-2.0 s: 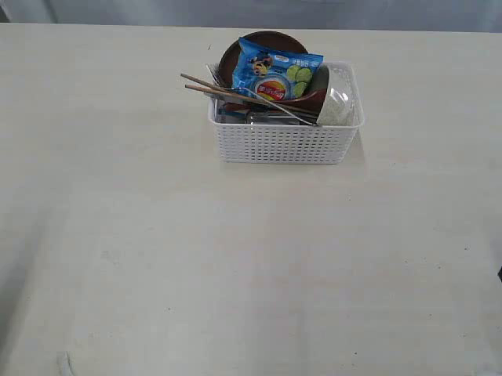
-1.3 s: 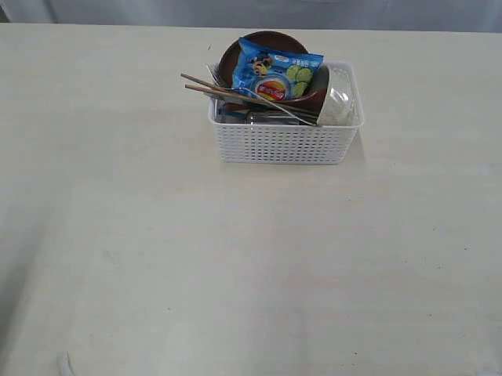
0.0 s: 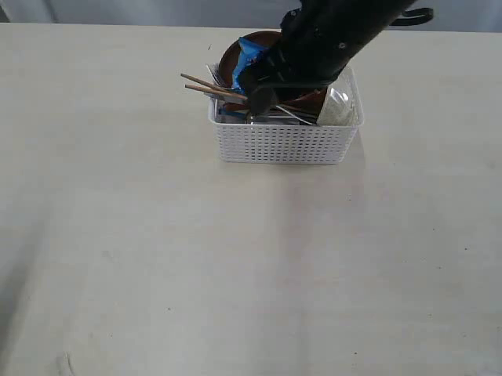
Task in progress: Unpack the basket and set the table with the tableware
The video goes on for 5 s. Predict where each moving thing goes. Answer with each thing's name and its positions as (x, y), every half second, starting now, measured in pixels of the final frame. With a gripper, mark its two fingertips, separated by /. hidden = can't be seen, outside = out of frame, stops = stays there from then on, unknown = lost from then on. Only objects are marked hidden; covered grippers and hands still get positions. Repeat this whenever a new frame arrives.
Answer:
metal fork: (259, 96) (259, 96) (259, 96) (261, 84) (256, 85) (221, 143) (193, 191) (195, 203) (197, 215) (199, 223) (200, 224)
robot's right gripper: (252, 108)/(279, 97) (248, 108)/(271, 95) (256, 115)/(278, 100) (266, 112)/(268, 110) (269, 88)/(271, 87) (247, 50)/(249, 50) (203, 214)/(204, 214) (220, 232)/(221, 232) (197, 226)/(227, 220) (188, 212)/(217, 202) (191, 228)/(219, 218)

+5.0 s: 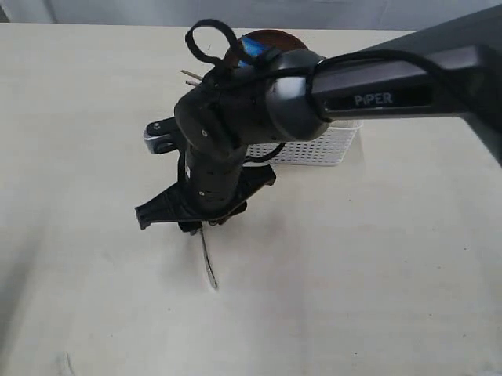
metal fork: (200, 224) (217, 213) hidden hidden (199, 208) (193, 206) (186, 202) (175, 200) (170, 239) (171, 243) (172, 244)
robot's right gripper: (191, 228)/(219, 218) (235, 209)/(236, 208) (197, 174)/(197, 172) (213, 204)/(206, 166) (185, 216)/(203, 182) (174, 219)/(188, 190) (182, 209)/(183, 206) (187, 207)/(191, 206) (167, 225)/(173, 226) (149, 212)/(190, 210) (215, 75)/(249, 52)

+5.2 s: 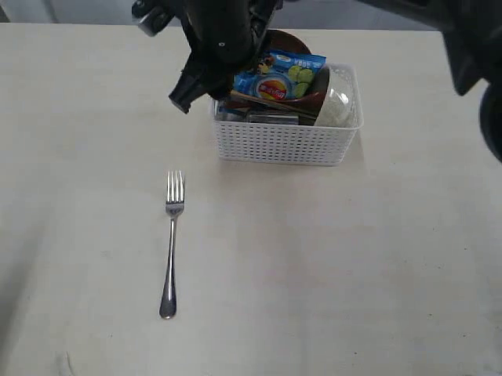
metal table knife: (260, 104) (260, 104) (259, 98) (251, 77) (238, 51) (210, 72) (158, 165) (121, 241) (140, 252) (118, 247) (124, 249)
robot's right gripper: (223, 100)/(248, 72) (229, 117)/(245, 87) (241, 95)/(241, 93) (240, 75)/(240, 74) (236, 23)/(237, 22) (123, 31)/(124, 30) (92, 157)/(93, 156) (111, 190)/(112, 190) (127, 203)/(128, 203) (114, 201)/(115, 201) (135, 203)/(137, 203)

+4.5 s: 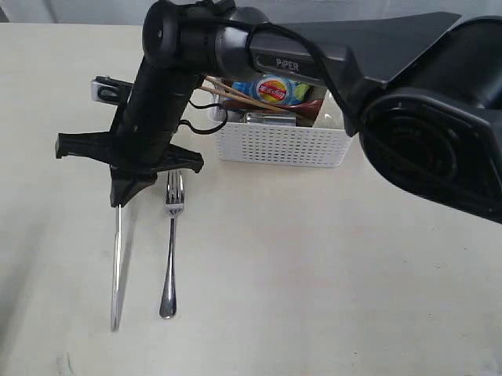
metal fork: (172, 244) (172, 244) (172, 244) (172, 244) (172, 244) (172, 244) (172, 244) (179, 240) stops
metal table knife: (118, 247) (124, 249) (130, 251) (132, 251) (132, 250) (132, 250) (132, 250) (125, 251) (120, 247) stops
robot's right gripper: (114, 201)/(115, 201) (135, 203)/(137, 203) (130, 211)/(131, 211) (127, 211)/(139, 213) (121, 196)/(152, 196) (99, 272)/(132, 251) (109, 269)/(141, 252) (123, 266)/(132, 261) (117, 254)/(126, 254) (96, 249)/(133, 251) (133, 187)/(172, 186)

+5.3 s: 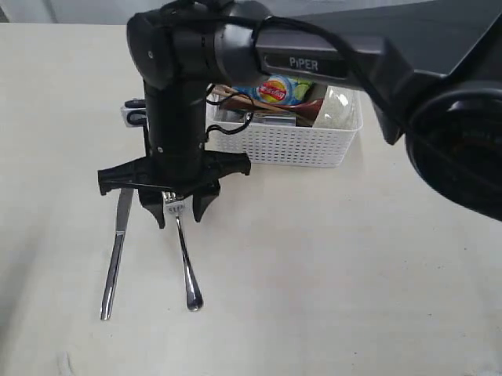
metal fork: (182, 239) (180, 239) (169, 241) (151, 244) (137, 252) (138, 252) (143, 250) stops
white plastic basket: (285, 116) (285, 116) (285, 116) (285, 116) (285, 116) (285, 116) (285, 116) (285, 116) (285, 116) (285, 116) (276, 124)
robot's right gripper: (158, 222)/(195, 216) (157, 236)/(191, 226) (165, 238)/(175, 235) (145, 236)/(149, 236) (132, 245)/(136, 246) (134, 242)/(146, 243) (151, 138)/(187, 141) (244, 91)/(269, 75) (234, 112)/(254, 94) (225, 110)/(243, 92) (235, 100)/(237, 97)

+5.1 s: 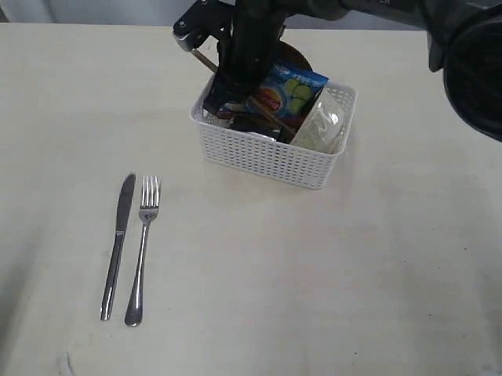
wooden chopstick: (242, 91) (275, 43) (325, 20) (425, 98) (442, 195) (432, 231) (436, 230) stops
wooden chopstick: (243, 93) (274, 45) (323, 20) (422, 95) (439, 193) (427, 227) (389, 226) (359, 226) stops
robot's right gripper: (235, 100)/(238, 97) (229, 47)/(232, 44) outside (416, 90)/(421, 90) (426, 176)/(431, 176) (410, 199)/(422, 199) (401, 171)/(432, 172) (332, 65)/(365, 66) (244, 103)/(269, 90) (248, 132)/(266, 116) (247, 127)/(256, 119)

